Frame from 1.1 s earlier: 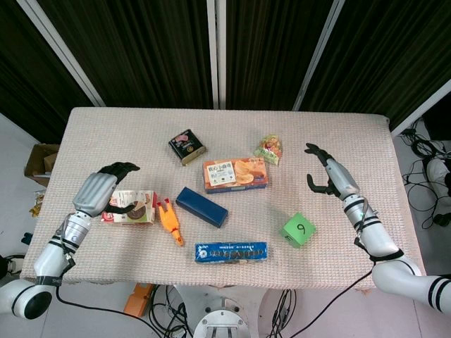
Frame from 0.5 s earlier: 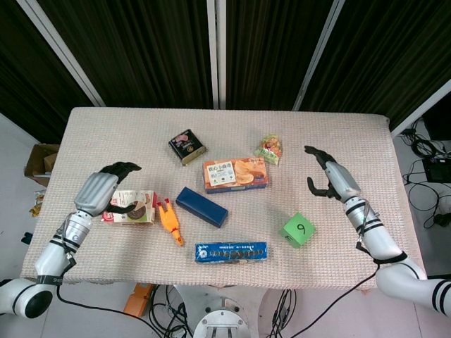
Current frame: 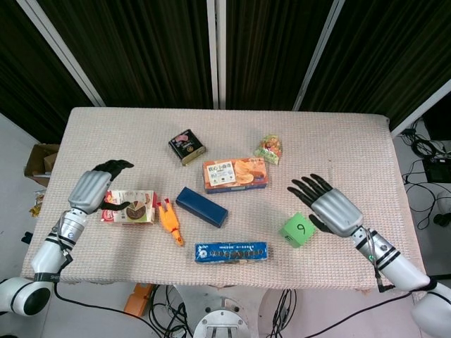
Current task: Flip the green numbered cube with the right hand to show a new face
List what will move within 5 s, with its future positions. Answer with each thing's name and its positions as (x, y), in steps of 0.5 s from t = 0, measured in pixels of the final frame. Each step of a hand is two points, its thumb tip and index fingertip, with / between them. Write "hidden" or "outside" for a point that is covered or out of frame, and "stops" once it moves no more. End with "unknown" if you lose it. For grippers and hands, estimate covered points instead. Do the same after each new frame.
green numbered cube: (298, 230) (298, 230) (298, 230) (297, 230) (295, 226) (292, 208) (302, 205) (313, 207) stops
left robot hand: (130, 203)/(133, 165) (130, 204)/(135, 167) (127, 205)/(131, 168) (124, 205)/(128, 168) (119, 205)/(123, 168) (116, 203)/(119, 166) (117, 203)/(120, 167) (119, 204)/(123, 168) (121, 205)/(125, 169) (119, 205)/(123, 169) (116, 204)/(119, 168)
right robot hand: (309, 215)/(288, 188) (304, 235)/(288, 217) (304, 236)/(289, 216) (300, 241)/(275, 218) (301, 239)/(274, 206) (295, 221)/(295, 178) (304, 218)/(310, 175) (313, 222)/(316, 181) (321, 224)/(316, 180) (318, 224)/(308, 179) (310, 222)/(299, 178)

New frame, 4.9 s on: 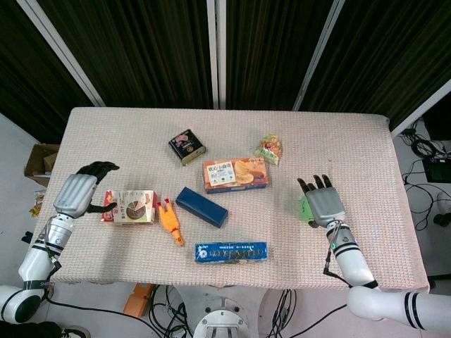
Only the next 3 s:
green numbered cube: (316, 208) (314, 207) (296, 199) (283, 200) (284, 211) (288, 215) (289, 215)
right robot hand: (309, 223)/(298, 179) (311, 219)/(302, 177) (295, 211)/(291, 168) (286, 211)/(295, 167) (289, 222)/(295, 179) (298, 230)/(299, 184) (306, 231)/(296, 184)

